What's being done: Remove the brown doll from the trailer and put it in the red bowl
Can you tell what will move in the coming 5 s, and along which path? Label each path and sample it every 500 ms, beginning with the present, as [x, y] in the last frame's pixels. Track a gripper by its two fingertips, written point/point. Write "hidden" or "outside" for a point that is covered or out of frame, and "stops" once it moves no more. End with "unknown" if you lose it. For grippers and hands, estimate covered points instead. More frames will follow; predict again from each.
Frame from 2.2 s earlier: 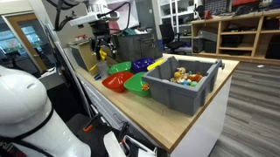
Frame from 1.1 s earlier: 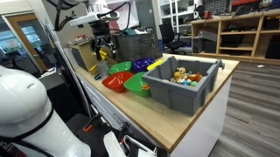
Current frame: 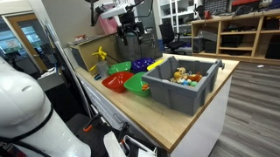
gripper: [140, 44]/[127, 45] [158, 39]/[145, 40] [175, 37]/[161, 38] [184, 45]/[170, 45] [184, 45]/[170, 45] [192, 54]/[178, 53] [196, 66]/[182, 64] [192, 74]/[181, 71] [189, 75]/[179, 70] [186, 78]/[178, 72] [186, 76]/[179, 69]

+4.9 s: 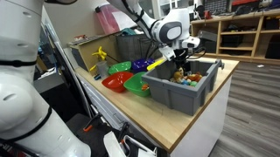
brown plush doll: [178, 76] [178, 77] [178, 75] [177, 72] [176, 69] [182, 64] [175, 59] [158, 59] [141, 62] [138, 63] [134, 67]
gripper: [186, 76]/[179, 69] [184, 79]/[178, 71] [181, 84]/[177, 78] [180, 81]/[179, 79] [181, 71]/[180, 70] [190, 66]/[189, 65] [183, 59]/[182, 59] [164, 60]/[163, 59] [146, 63]/[145, 63] [143, 64]/[142, 64] [140, 68]/[139, 68]

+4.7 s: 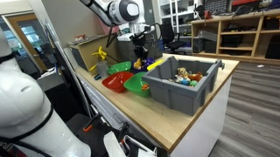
brown plush doll: [138, 64] [131, 70] [121, 75] [118, 79] [117, 83] [117, 85] stops
gripper: [143, 65]/[142, 65] [135, 71]/[134, 71] [125, 76]/[124, 76] [123, 81]/[122, 81] [121, 84]/[119, 83] [122, 82]/[116, 81] [125, 71]/[115, 71] [130, 62]/[120, 62] [133, 52]/[123, 52] [129, 41]/[119, 41] [124, 33]/[114, 34]

